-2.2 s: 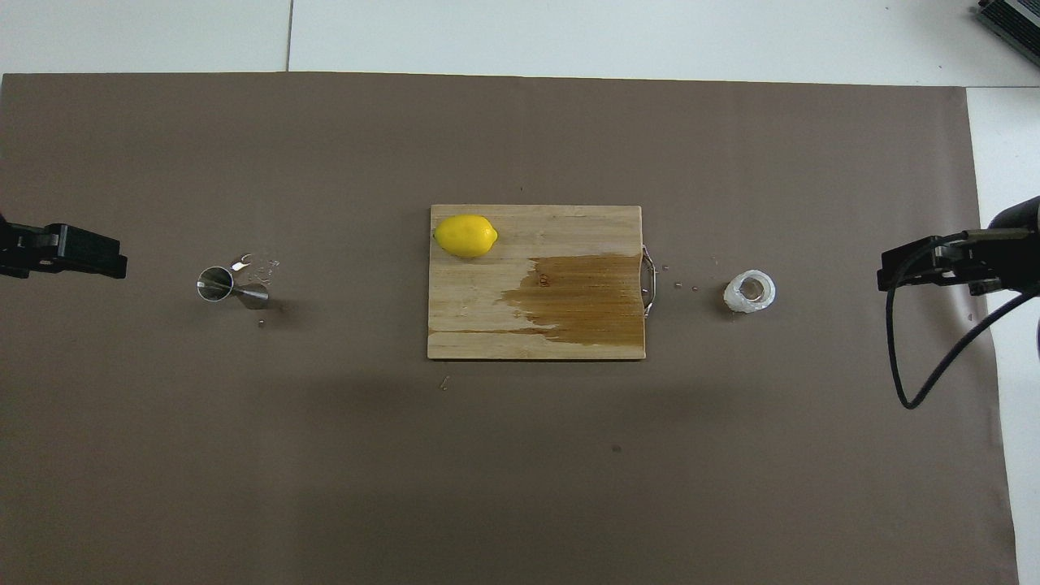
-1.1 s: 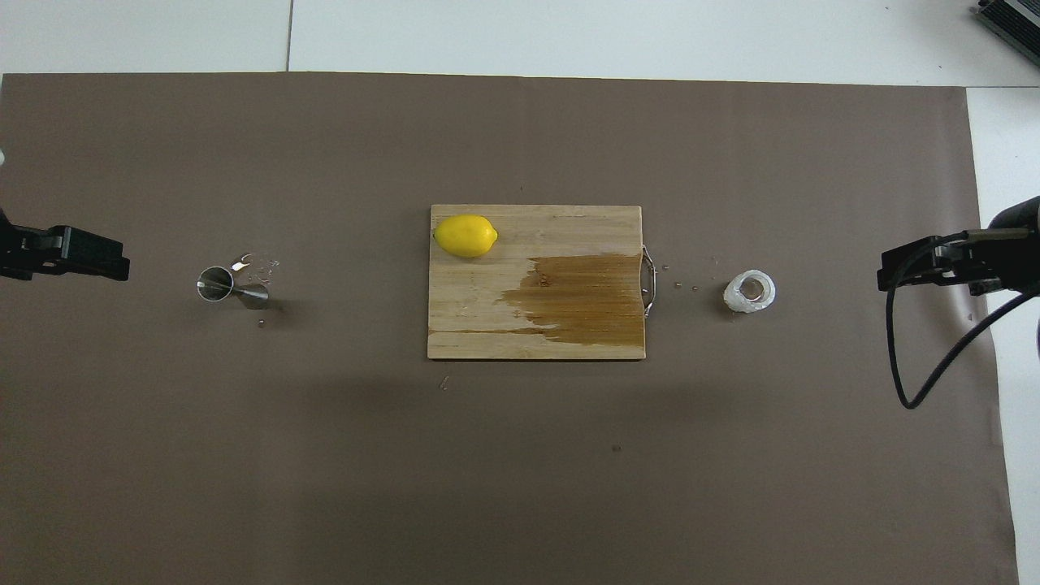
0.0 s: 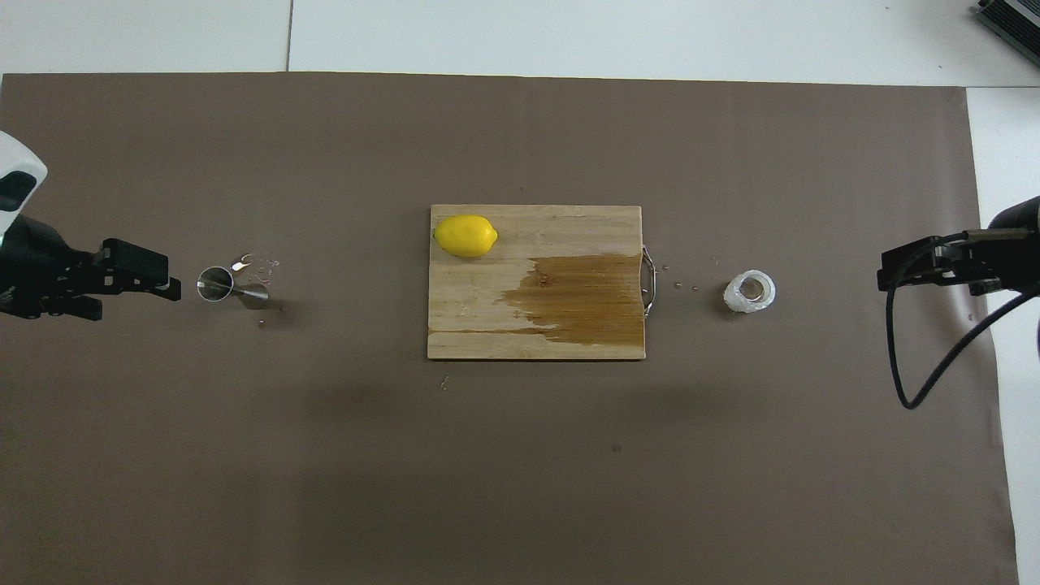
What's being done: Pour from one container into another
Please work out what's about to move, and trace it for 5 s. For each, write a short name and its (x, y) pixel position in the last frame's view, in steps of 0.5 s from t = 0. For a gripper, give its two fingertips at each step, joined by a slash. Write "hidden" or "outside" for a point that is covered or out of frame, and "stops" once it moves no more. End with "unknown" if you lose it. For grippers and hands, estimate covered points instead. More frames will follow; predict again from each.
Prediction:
robot's left gripper: (171, 289)/(96, 308) (172, 305)/(113, 335) (185, 294)/(139, 330) (191, 293)/(154, 333) (186, 295)/(151, 343) (183, 274)/(153, 325) (193, 275)/(166, 329) (194, 248)/(177, 311) (215, 263)/(201, 325) (220, 265)/(208, 326) (225, 266)/(214, 327)

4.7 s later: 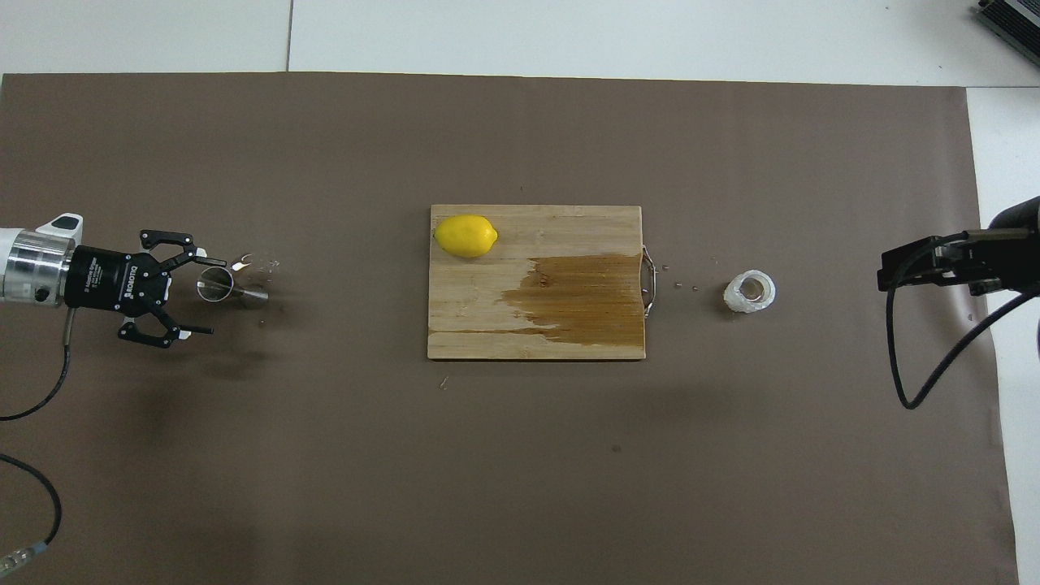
steel jigger: (232, 288) (232, 288) (232, 288) (232, 291) (231, 294) (232, 294) (242, 293) (256, 291) (294, 291) (347, 290) (401, 289)
robot's left gripper: (221, 265)/(209, 327) (226, 265)/(215, 327) (227, 264)/(217, 325) (231, 271)/(223, 319) (233, 277)/(228, 312) (235, 279)/(230, 310) (248, 277)/(243, 308) (269, 278)/(263, 305) (314, 280)/(307, 306) (377, 293)/(369, 317) (439, 295)/(432, 318)

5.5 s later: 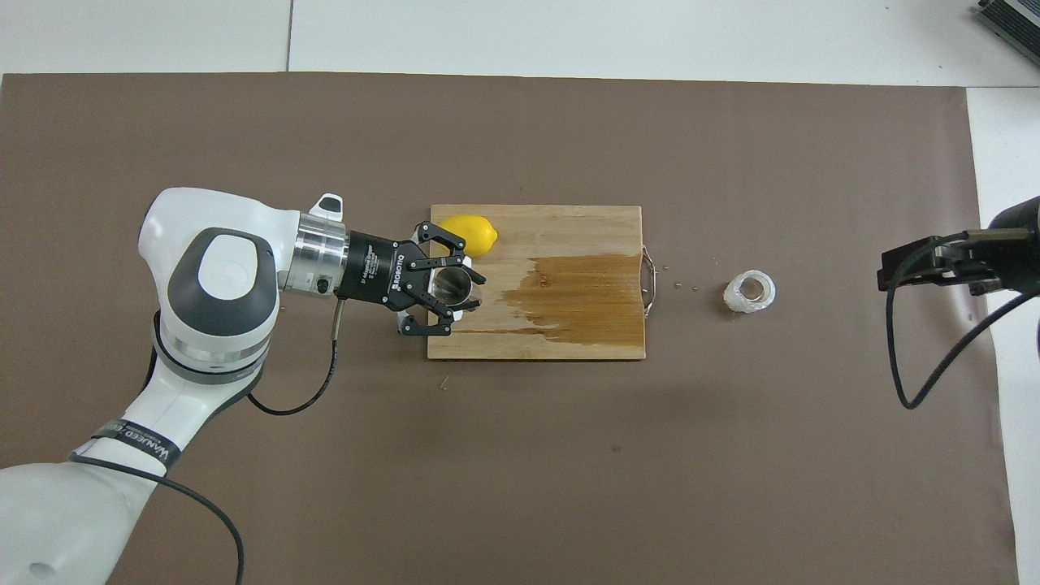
steel jigger: (453, 288) (504, 285) (546, 283) (551, 285) (552, 276) (562, 276) stops
robot's left gripper: (484, 278)/(480, 302) (545, 267)/(546, 291) (567, 265)/(573, 287) (565, 255)/(573, 276) (567, 247)/(584, 285) (565, 237)/(589, 294) (600, 230)/(620, 296) (564, 236)/(556, 310) (486, 274)/(449, 339) (428, 281)/(370, 326) (385, 264)/(312, 290)
robot's right gripper: (971, 284)/(885, 280) (971, 284)/(885, 280) (971, 284)/(885, 280) (971, 284)/(885, 280) (971, 284)/(885, 280) (971, 284)/(885, 280) (971, 284)/(885, 280) (971, 284)/(885, 280) (970, 283)/(889, 300) (958, 261)/(914, 315) (859, 252)/(849, 313)

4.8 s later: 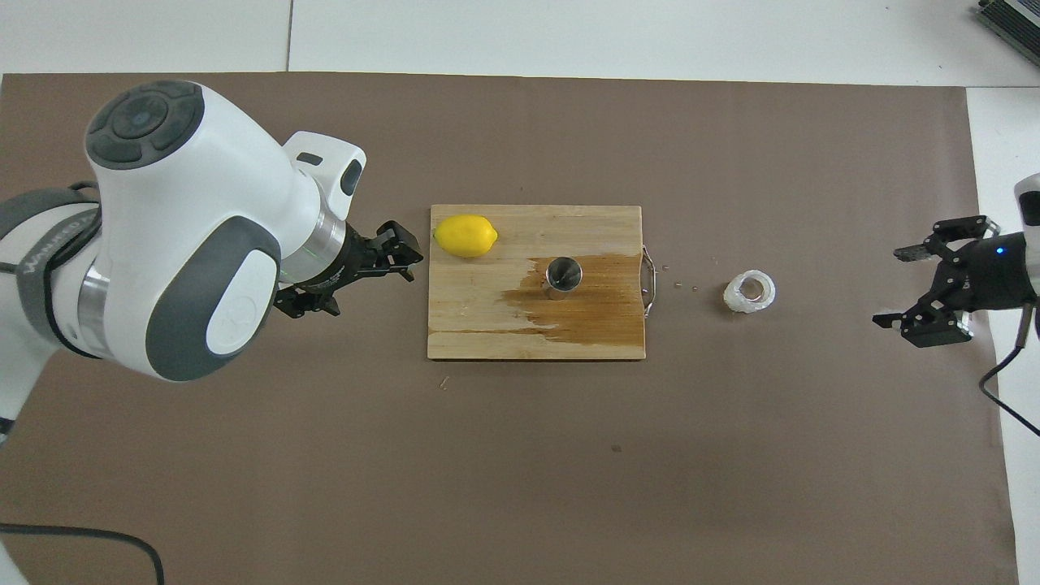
small translucent white cup: (749, 292) (749, 292) (749, 292) (749, 294) (747, 295) (729, 281) (681, 265) (637, 267) (615, 274) (606, 275) (602, 275)
robot's left gripper: (404, 272)/(336, 303) (316, 260)/(233, 274) (208, 260)/(122, 269) (170, 260)/(81, 271) (134, 261)/(40, 263) (134, 261)/(39, 265) (141, 262)/(47, 264) (147, 262)/(53, 264) (147, 263)/(53, 265) (151, 265)/(57, 266) (138, 264)/(44, 267)
robot's right gripper: (895, 257)/(877, 318) (815, 248)/(811, 307) (773, 261)/(771, 318) (745, 270)/(746, 324) (732, 280)/(733, 314) (716, 267)/(714, 296) (673, 258)/(666, 288) (637, 260)/(627, 291) (624, 265)/(614, 298) stops

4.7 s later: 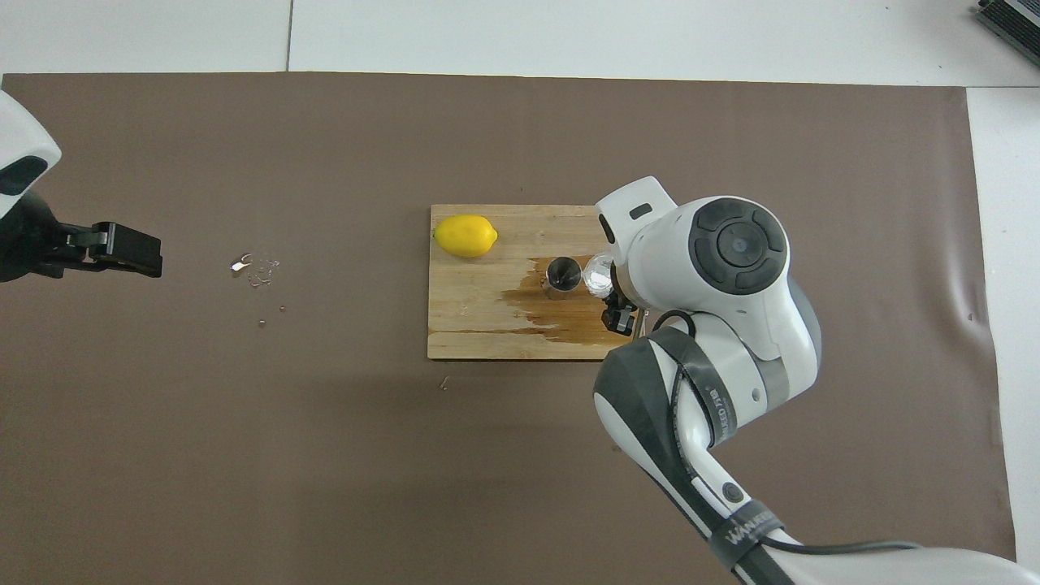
small translucent white cup: (603, 275) (602, 275) (601, 275) (595, 276) (594, 276) (591, 275) (582, 272) (619, 251) (656, 243) (703, 260) (748, 300)
robot's right gripper: (615, 264)/(606, 297) (620, 260)/(611, 293) (621, 258)/(612, 292) (615, 260)/(608, 295) (613, 257)/(605, 291) (607, 259)/(599, 292) (599, 254)/(591, 288) (628, 235)/(622, 269) (698, 243)/(697, 276) (733, 278)/(733, 309) (733, 281)/(734, 317)

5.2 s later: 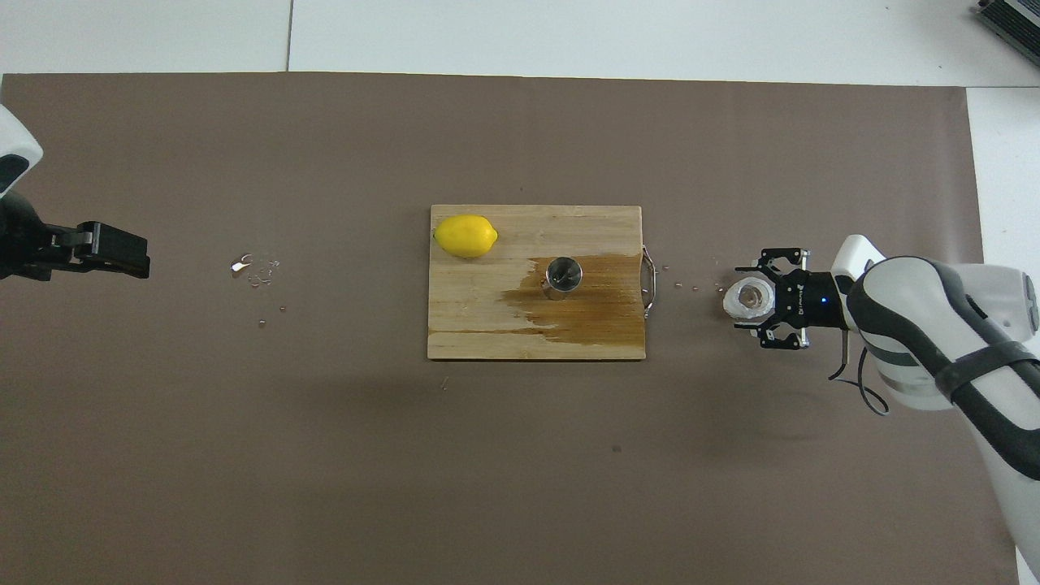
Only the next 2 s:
robot's right gripper: (737, 268)/(736, 320) (762, 269)/(755, 327) (775, 293)/(744, 341) (846, 313)/(781, 330) (933, 312)/(845, 313)

